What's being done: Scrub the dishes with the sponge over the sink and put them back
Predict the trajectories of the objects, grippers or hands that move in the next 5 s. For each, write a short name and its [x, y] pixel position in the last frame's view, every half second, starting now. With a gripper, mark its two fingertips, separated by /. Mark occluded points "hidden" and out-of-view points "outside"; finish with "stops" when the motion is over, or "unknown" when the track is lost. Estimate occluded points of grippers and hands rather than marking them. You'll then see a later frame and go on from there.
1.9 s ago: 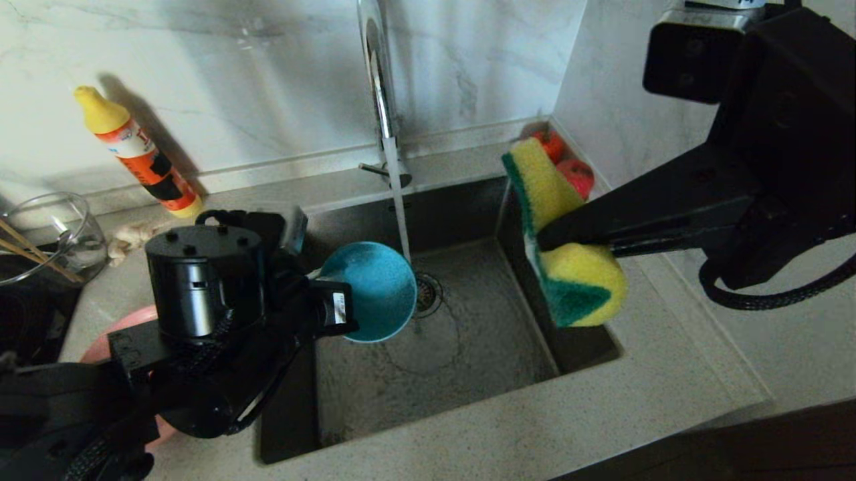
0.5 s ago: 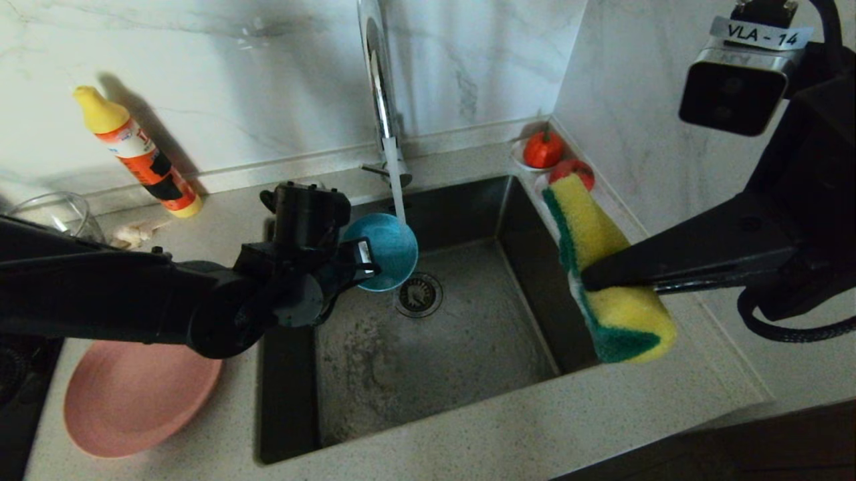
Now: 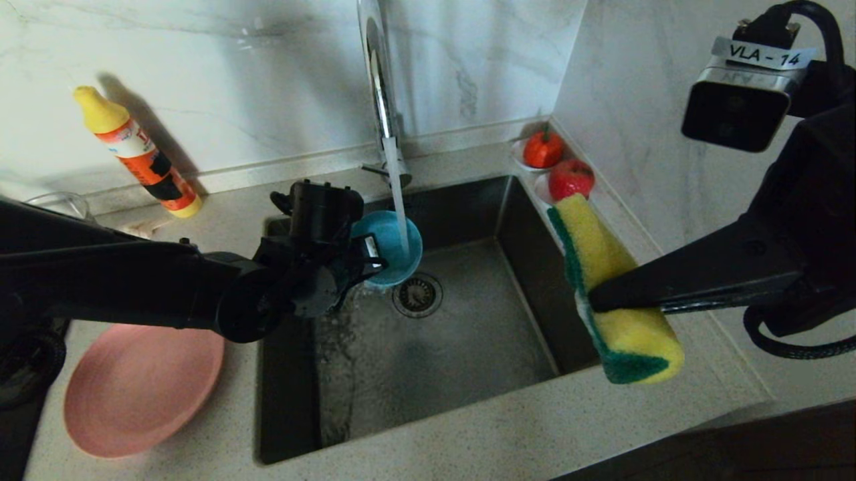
blue bowl: [384, 249] [379, 267] [375, 271] [367, 264] [374, 257] [372, 265] [370, 273] [329, 261] [296, 214] [271, 170] [256, 135]
yellow and green sponge: [615, 293] [616, 293] [612, 296] [608, 301] [594, 309] [597, 307] [599, 306] [601, 302] [591, 299] [595, 287] [598, 278]
robot's left gripper: [349, 237]/[351, 237] [344, 257]/[345, 257] [343, 262]/[345, 261] [334, 257]/[336, 257] [342, 250]/[344, 250] [347, 252]/[349, 251] [336, 265]/[338, 264] [292, 243]/[294, 243] [253, 189]/[256, 188] [219, 142]/[222, 142] [205, 108]/[209, 108]
robot's right gripper: [607, 247]/[607, 249] [609, 247]/[609, 249] [603, 250]/[603, 252] [599, 257]/[599, 258] [586, 267]/[586, 268] [587, 266]/[587, 267] [591, 262]/[591, 264] [594, 259]/[593, 260] [582, 257]/[582, 258] [588, 245]/[588, 246] [592, 231]/[592, 233]

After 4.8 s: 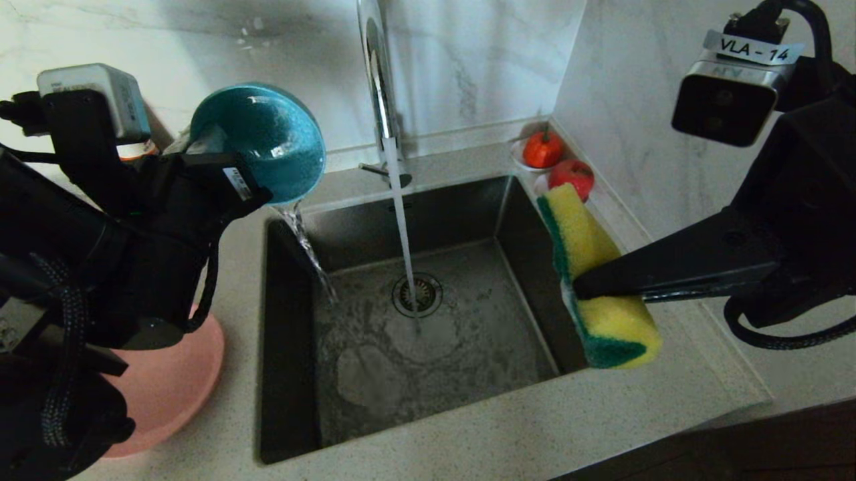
blue bowl: [257, 144] [255, 122] [253, 99] [238, 69] [241, 88] [259, 177] [183, 208] [107, 239] [44, 286] [4, 350] [0, 349]
yellow and green sponge: [598, 279] [599, 275] [600, 270] [602, 269] [610, 272] [634, 289] [649, 317] [663, 345] [671, 362] stops
robot's left gripper: [203, 116]/[207, 115] [213, 103]/[217, 103] [196, 69]/[200, 69] [172, 29]/[176, 29] [174, 43]/[178, 43] [231, 160]/[235, 160] [211, 207]/[215, 207] [85, 234]/[88, 233] outside outside outside
robot's right gripper: [591, 233]/[591, 235] [593, 229]/[593, 231] [594, 225]/[594, 226] [595, 222]/[594, 224] [597, 225]/[596, 227] [628, 249]/[628, 251] [646, 309]/[646, 310] [660, 326]/[660, 327] stops

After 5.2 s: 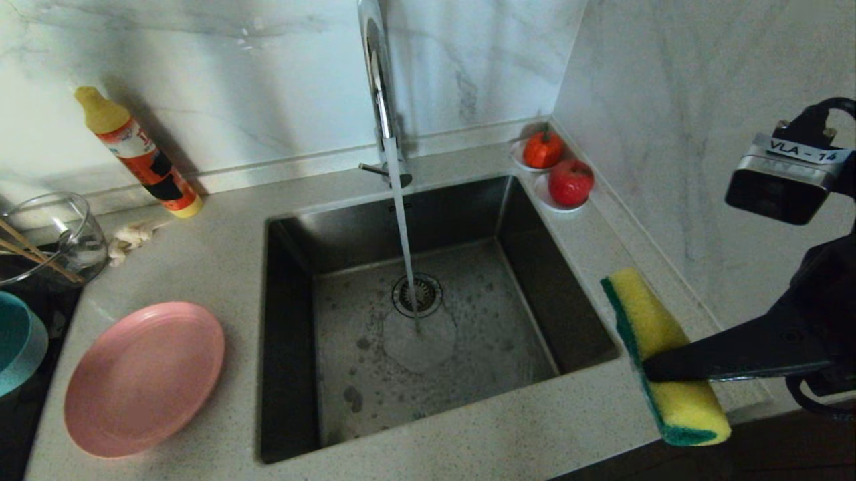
yellow and green sponge: [666, 359] [658, 356] [655, 358] [653, 357] [647, 357] stops
robot's left gripper: outside outside outside outside outside outside outside outside outside [8, 336]/[9, 335] [26, 388]/[49, 363]
robot's right gripper: [656, 323]/[656, 323] [647, 319]/[646, 320] [643, 322]/[643, 322] [643, 320]/[643, 320] [637, 320]/[637, 321] stops

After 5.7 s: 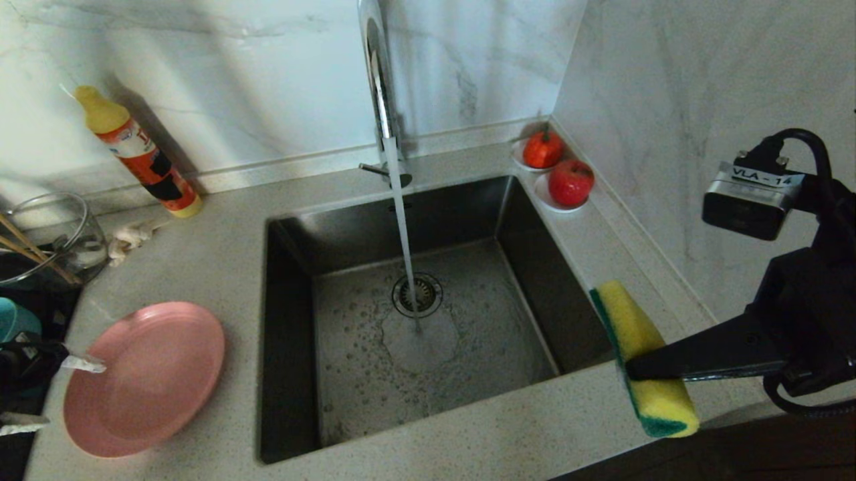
pink plate: [144, 379] [144, 379] [144, 379] [145, 379] [146, 378] [147, 376] [147, 375] [147, 375] [157, 358] [163, 326] [173, 310]
robot's left gripper: [35, 409]/[87, 353] [54, 405]/[113, 347] [52, 402]/[115, 344] [45, 392]/[117, 340] [52, 392]/[124, 343] [55, 394]/[127, 345] [63, 389]/[131, 337] [69, 386]/[134, 333] [83, 373]/[120, 343] [96, 356]/[102, 351] [98, 336]/[99, 335]

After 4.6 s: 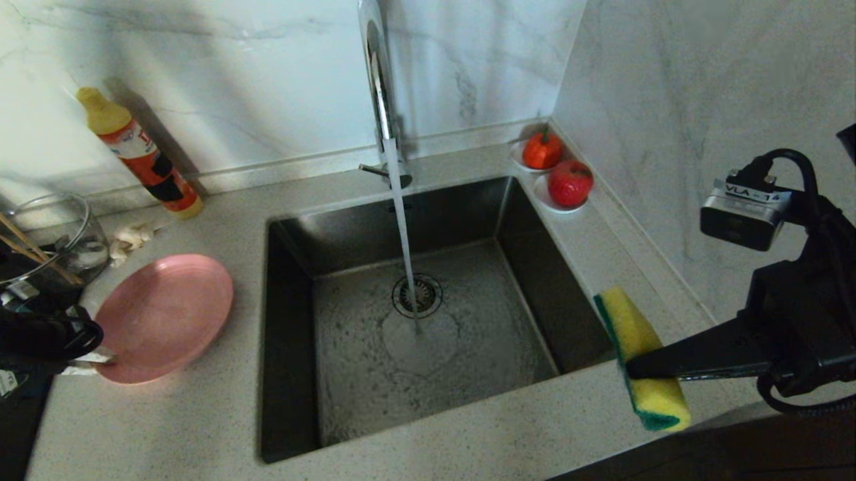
pink plate: [162, 319] [178, 307] [218, 277] [293, 263] [345, 257] [375, 261] [380, 271] [369, 284] [329, 251] [292, 194] [259, 122]
yellow and green sponge: [643, 361] [643, 361] [643, 361] [652, 357] [655, 358] [657, 365] [658, 368] [659, 370] [659, 382] [661, 391] [657, 393]
robot's left gripper: [95, 355]/[101, 350] [103, 330]/[104, 329] [140, 295]/[140, 295] [220, 274]/[221, 273] [280, 267]/[281, 266] [310, 264]/[310, 264] [336, 272]/[337, 272] [314, 283]/[315, 283] [260, 243]/[261, 242] [213, 183]/[214, 183] [161, 100]/[163, 100]
robot's right gripper: [632, 327]/[632, 327] [631, 327]/[631, 328] [631, 328]/[631, 328] [641, 323]/[641, 323] [644, 324]/[645, 324] [646, 328]/[647, 328] [646, 334]/[647, 335] [648, 334]/[649, 334] [648, 349]/[649, 350] [649, 359]/[650, 360] [644, 359]/[644, 360]

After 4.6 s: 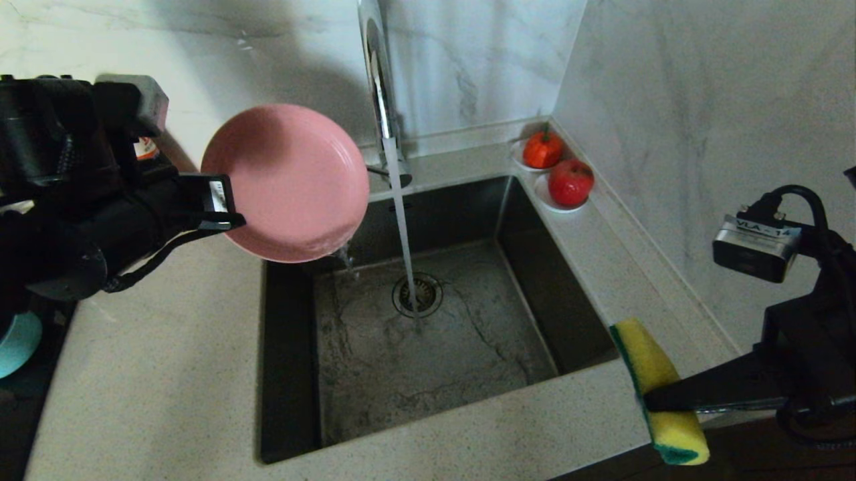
pink plate: [285, 183] [252, 107] [268, 161] [262, 212] [261, 220] [264, 210] [286, 209] [310, 212] [320, 217] [322, 225] [325, 238]
yellow and green sponge: [661, 393] [656, 393] [641, 418] [610, 453] [523, 449] [372, 455] [299, 465] [273, 464] [273, 448] [282, 428] [282, 407]
robot's left gripper: [204, 167]/[206, 167] [152, 86]/[154, 86] [170, 125]/[172, 125] [169, 201]/[170, 202] [155, 180]/[156, 181] [151, 167]/[153, 168] [170, 168]/[172, 169] [200, 166]/[202, 167] [209, 169]/[211, 169] [216, 174]/[217, 175] [220, 190]/[222, 191]
robot's right gripper: [649, 360]/[649, 361] [643, 360]/[644, 360] [627, 383]/[627, 384] [618, 441]/[617, 441] outside [360, 467]/[362, 467] outside outside [236, 452]/[238, 451] [251, 390]/[253, 391] [251, 380]/[253, 381]

